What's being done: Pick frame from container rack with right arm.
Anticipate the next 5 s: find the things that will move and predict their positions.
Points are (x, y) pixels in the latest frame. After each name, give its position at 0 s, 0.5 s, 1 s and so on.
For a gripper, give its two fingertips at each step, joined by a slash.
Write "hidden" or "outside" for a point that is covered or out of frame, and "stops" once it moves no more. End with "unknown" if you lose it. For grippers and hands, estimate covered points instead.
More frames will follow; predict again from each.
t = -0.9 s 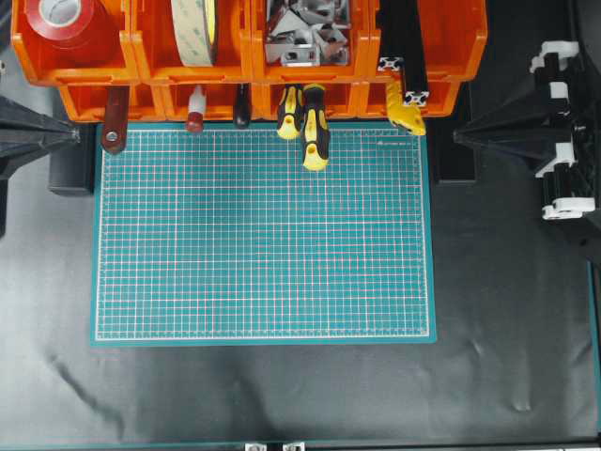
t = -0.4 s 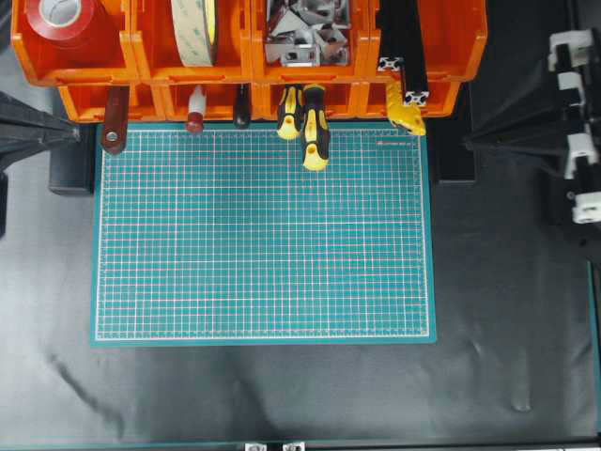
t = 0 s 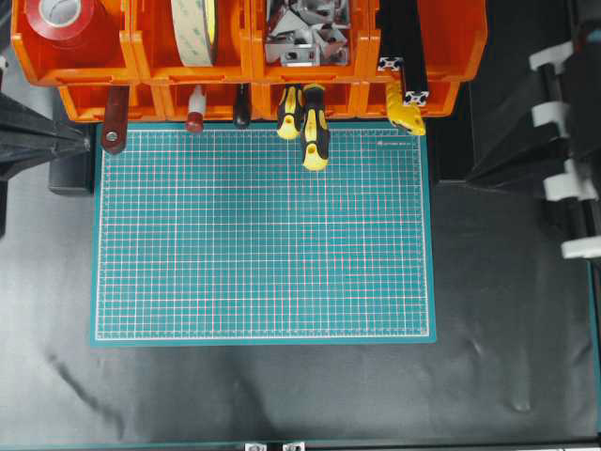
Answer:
black aluminum extrusion frame: (410, 47) (410, 47) (410, 47) (410, 47) (410, 47) (410, 47) (409, 45) (426, 43) (393, 156) (302, 294) (278, 270)
robot's left gripper: (75, 123)/(74, 130) (69, 140)/(67, 148) (69, 140)/(67, 148) (72, 141)/(70, 149) (73, 141)/(72, 150) (72, 141)/(71, 149) (65, 138)/(64, 146) stops
robot's right gripper: (474, 187)/(472, 175) (449, 158)/(451, 147) (464, 148)/(468, 139) (447, 156)/(475, 105) (399, 126)/(417, 77) (399, 104)/(415, 54) (401, 89)/(407, 67) (420, 90)/(427, 71) (391, 221)/(399, 213) (331, 358)/(324, 352) (315, 326)/(301, 318)

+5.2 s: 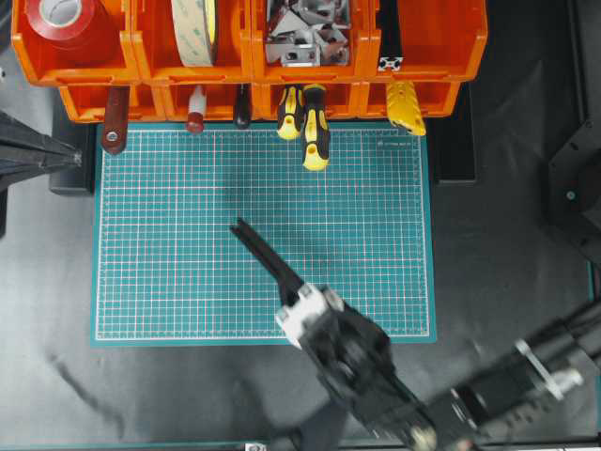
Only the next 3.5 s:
black aluminum extrusion frame: (269, 258) (266, 231) (272, 229) (280, 224) (282, 226) (282, 228) (283, 231) (285, 233)
robot's right gripper: (295, 295)/(280, 285) (282, 253)/(267, 240) (292, 256)/(277, 243) (303, 257)/(287, 244) (306, 266)/(287, 250) (312, 285)/(283, 251) (306, 302)/(282, 256) (319, 307)/(295, 257)

